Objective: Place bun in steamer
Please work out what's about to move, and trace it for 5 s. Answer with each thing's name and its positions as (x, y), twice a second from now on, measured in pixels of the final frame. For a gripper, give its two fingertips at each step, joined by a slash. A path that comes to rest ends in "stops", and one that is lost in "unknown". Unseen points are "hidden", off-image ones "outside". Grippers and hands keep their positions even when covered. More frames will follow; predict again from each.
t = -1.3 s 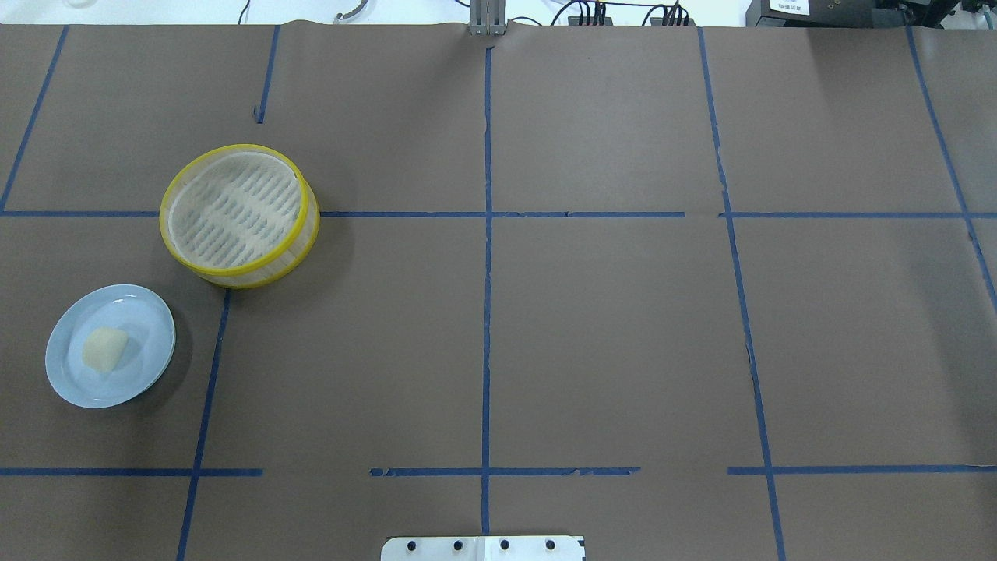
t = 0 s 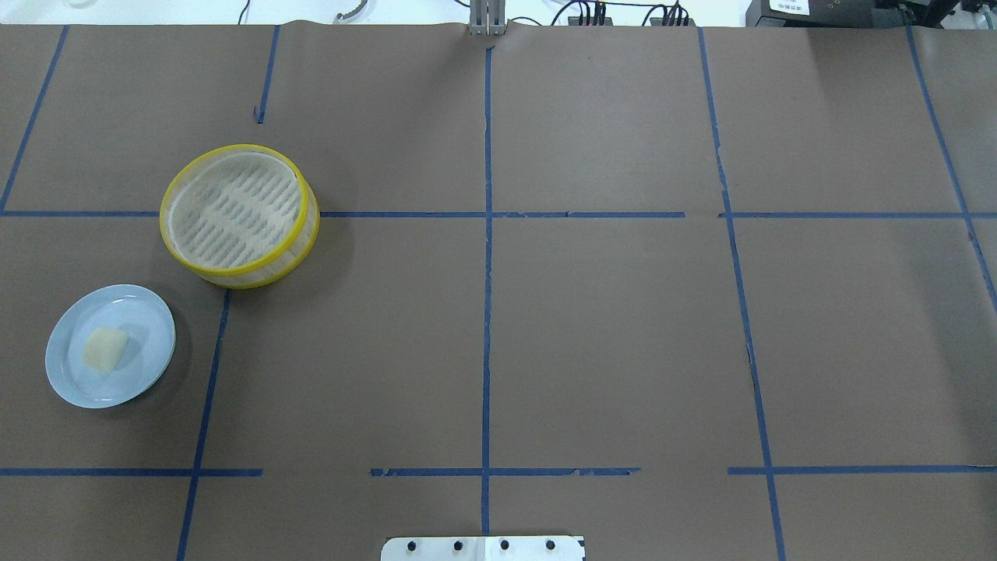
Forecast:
white bun: (104, 349) (104, 349) (104, 349) (106, 346) (109, 343) (111, 339) (130, 292) (159, 237) (195, 226) (232, 215) (234, 218)
robot's left gripper: outside (23, 300)/(78, 309) (60, 327)/(111, 337) (79, 349)/(126, 357) (84, 346)/(124, 353) (102, 342)/(116, 345) (124, 269)/(136, 270) (192, 206)/(205, 204) (223, 211)/(236, 208) stops

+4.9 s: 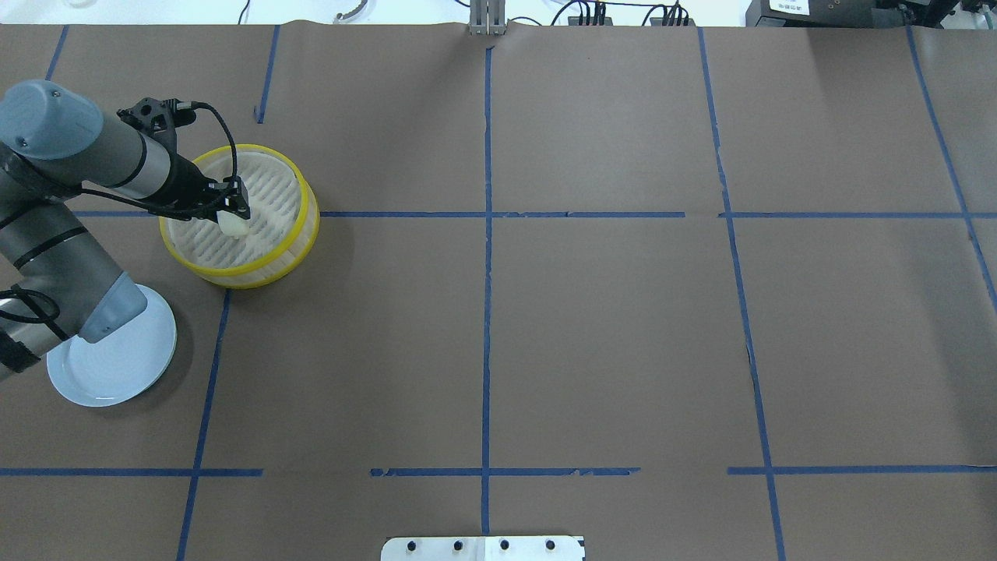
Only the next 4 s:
robot's left gripper: (220, 216)/(242, 212) (207, 214)/(248, 207) (115, 156)/(166, 152) outside outside outside outside outside outside

